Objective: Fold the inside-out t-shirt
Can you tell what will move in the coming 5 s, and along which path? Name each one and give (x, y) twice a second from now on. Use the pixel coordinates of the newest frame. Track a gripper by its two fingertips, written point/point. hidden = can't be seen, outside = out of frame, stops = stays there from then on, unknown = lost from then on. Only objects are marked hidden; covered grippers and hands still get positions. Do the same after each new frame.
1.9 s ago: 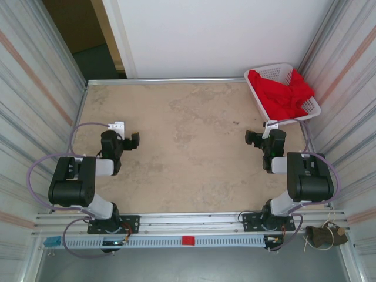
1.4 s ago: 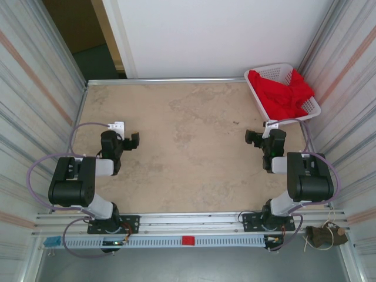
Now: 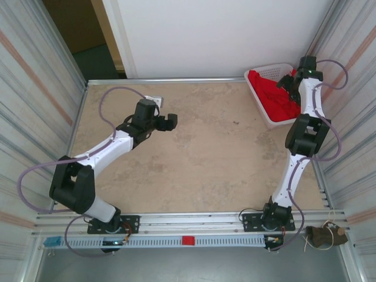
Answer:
red t-shirt: (281, 96) (281, 96) (281, 96) (265, 85) (235, 87) (217, 99) (216, 98) (216, 97) (212, 86) (187, 72) (181, 74)
robot's left gripper: (154, 115)/(174, 118) (161, 118)/(180, 119) (162, 116)/(181, 118) (163, 110)/(182, 112) (177, 100)/(195, 104) (187, 103)/(201, 107) (172, 128)/(188, 126) (189, 121)/(202, 119) (154, 82)/(154, 82) (104, 28)/(104, 28) (118, 30)/(118, 30)
robot's right gripper: (281, 88)/(295, 100) (278, 94)/(291, 106) (277, 95)/(277, 95) (274, 19)/(274, 19) (227, 14)/(227, 14) (215, 20)/(215, 20) (215, 19)/(215, 19) (215, 19)/(215, 19) (266, 9)/(266, 9) (252, 6)/(252, 6) (236, 18)/(236, 18)

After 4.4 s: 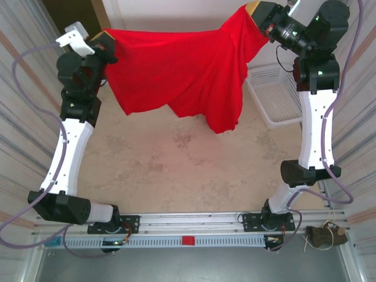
red t-shirt: (188, 69) (181, 81) (179, 47) (184, 94) (187, 104) (190, 113) (193, 123) (183, 128) stops
robot's left gripper: (108, 32)/(108, 32) (116, 33)/(116, 32) (109, 6)/(109, 6) (139, 109)/(139, 109) (173, 159)/(183, 160) (149, 109)/(165, 104) (142, 131)/(154, 120) (136, 175)/(147, 160) (143, 159)/(158, 148) (145, 160)/(162, 152) (144, 172)/(160, 164)
robot's right gripper: (251, 6)/(251, 6) (241, 20)/(241, 20) (245, 16)/(245, 16) (234, 117)/(234, 117) (242, 126)/(251, 132) (226, 124)/(235, 132) (218, 128)/(224, 138) (213, 118)/(219, 129) (218, 100)/(226, 109) (215, 155)/(229, 157) (210, 175)/(223, 173)

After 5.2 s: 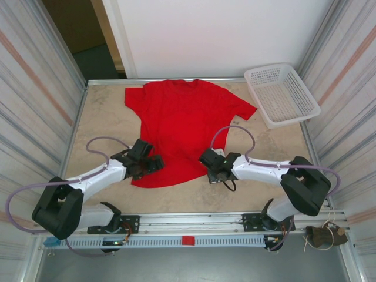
red t-shirt: (181, 129) (185, 131) (189, 134) stops
robot's left gripper: (144, 172)/(161, 165) (138, 176)/(155, 168) (147, 168)/(166, 166) (185, 177)/(194, 184) (193, 184)/(199, 189) (191, 187)/(196, 190) (194, 185)/(194, 185) (197, 179)/(197, 179) (195, 173)/(195, 173) (196, 173)/(196, 173) (185, 175)/(194, 180)
robot's right gripper: (217, 174)/(217, 174) (230, 153)/(230, 153) (236, 160)/(247, 166) (232, 161)/(250, 170) (237, 156)/(253, 167) (237, 155)/(253, 167) (234, 155)/(249, 167) (216, 169)/(229, 182) (212, 170)/(219, 187) (202, 164)/(208, 183) (197, 163)/(197, 164)

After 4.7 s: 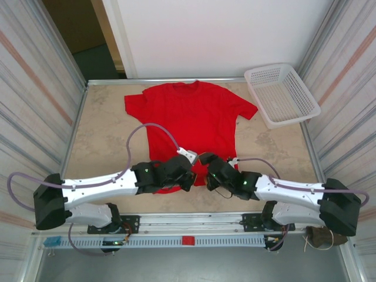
red t-shirt: (191, 132) (191, 133) (193, 131) (194, 129) (196, 128) (199, 133) (203, 139) (203, 145) (203, 147) (209, 140) (210, 141)
robot's left gripper: (194, 176)/(194, 176) (176, 175)/(189, 182) (179, 172)/(195, 183) (186, 159)/(187, 159) (196, 144)/(196, 144) (200, 150)/(201, 150) (209, 146)/(210, 146) (234, 141)/(234, 141) (254, 139)/(254, 140) (266, 134)/(266, 134) (239, 133)/(239, 133)
robot's right gripper: (200, 159)/(204, 175) (196, 162)/(196, 162) (195, 158)/(195, 158) (201, 153)/(203, 160) (201, 180)/(201, 180) (198, 161)/(198, 161) (199, 156)/(199, 156) (204, 153)/(204, 153) (187, 149)/(187, 149) (188, 139)/(188, 139) (196, 139)/(196, 139)

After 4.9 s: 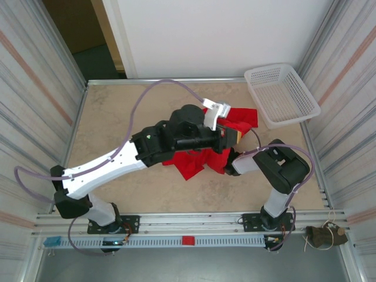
red t-shirt: (209, 141) (216, 142) (218, 144) (216, 146) (217, 147) (218, 147) (218, 147) (209, 139) (203, 122) (206, 110) (213, 113)
robot's left gripper: (240, 136)/(241, 136) (263, 143)/(263, 143) (274, 150)/(274, 151) (275, 144)/(275, 144) (275, 142)/(275, 142) (275, 142)/(275, 142) (278, 142)/(278, 142) (221, 102)/(221, 102) (160, 103)/(160, 103) (150, 115)/(162, 108) (179, 88)/(194, 88)
robot's right gripper: (196, 140)/(196, 140) (195, 128)/(195, 128) (200, 121)/(205, 131) (202, 123)/(211, 137) (206, 131)/(208, 135) (201, 130)/(201, 130) (197, 122)/(197, 122) (201, 124)/(201, 124) (201, 99)/(201, 99) (211, 68)/(211, 69) (207, 73)/(207, 73)

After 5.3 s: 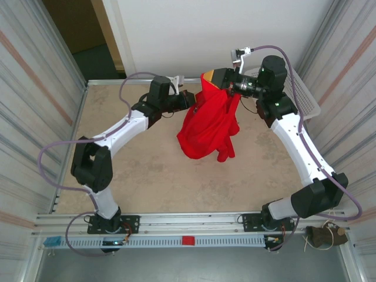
red t-shirt: (210, 119) (212, 117) (215, 116) (217, 115) (222, 113) (211, 118) (204, 109) (196, 110) (197, 113) (194, 116) (190, 119)
robot's left gripper: (195, 99)/(196, 99) (165, 114)/(175, 110) (210, 101)/(223, 108) (221, 136)/(231, 144) (189, 104)/(204, 108) (207, 106)/(215, 107) (191, 84)/(191, 84) (190, 82)/(190, 82) (195, 91)/(195, 90) stops
robot's right gripper: (206, 75)/(206, 75) (221, 65)/(221, 65) (213, 70)/(213, 70) (220, 64)/(220, 64) (221, 65)/(221, 65) (215, 72)/(215, 72) (233, 86)/(236, 88) (215, 107)/(227, 106) (226, 96)/(226, 96) (234, 95)/(243, 99) (212, 103)/(223, 103)

